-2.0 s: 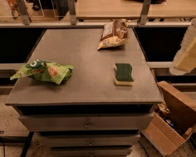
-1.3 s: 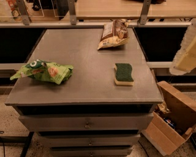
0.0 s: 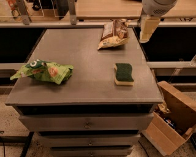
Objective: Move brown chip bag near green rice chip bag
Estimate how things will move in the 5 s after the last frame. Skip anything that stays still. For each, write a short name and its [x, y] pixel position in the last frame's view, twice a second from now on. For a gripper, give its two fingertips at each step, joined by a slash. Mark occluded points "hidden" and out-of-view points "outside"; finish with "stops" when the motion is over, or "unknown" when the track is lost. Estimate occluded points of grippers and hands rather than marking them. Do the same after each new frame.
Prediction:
robot gripper: [144, 41]/[142, 40] [142, 42]/[141, 39] [139, 43]/[139, 21] [135, 44]/[136, 3] [132, 46]/[134, 5] [127, 47]/[129, 11] [123, 48]/[124, 16] [119, 40]/[120, 25] [116, 37]/[117, 32] [117, 38]/[118, 32] [120, 35]/[121, 30]

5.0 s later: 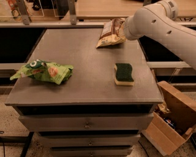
brown chip bag: [113, 33] [113, 33] [113, 33] [113, 33] [113, 33] [113, 33] [113, 33] [113, 33] [112, 33] [111, 33] [105, 34]
robot gripper: [120, 35]/[121, 30] [126, 38]/[125, 28] [131, 45]/[127, 23] [133, 50]/[127, 20] [130, 51]/[126, 21] [127, 45]/[124, 27] [125, 46]/[123, 29] [122, 43]/[121, 33] [120, 41]/[120, 36] [118, 38]/[118, 32] [112, 34]/[111, 28]

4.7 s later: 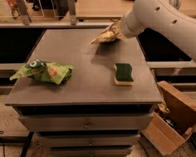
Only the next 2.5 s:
brown chip bag: [111, 33] [102, 34] [91, 36] [75, 41] [65, 47] [70, 60]
robot gripper: [118, 36]/[117, 31] [109, 33]/[109, 27] [97, 32]/[96, 26] [81, 36]/[80, 30] [69, 41]/[68, 34] [79, 56]/[62, 10]

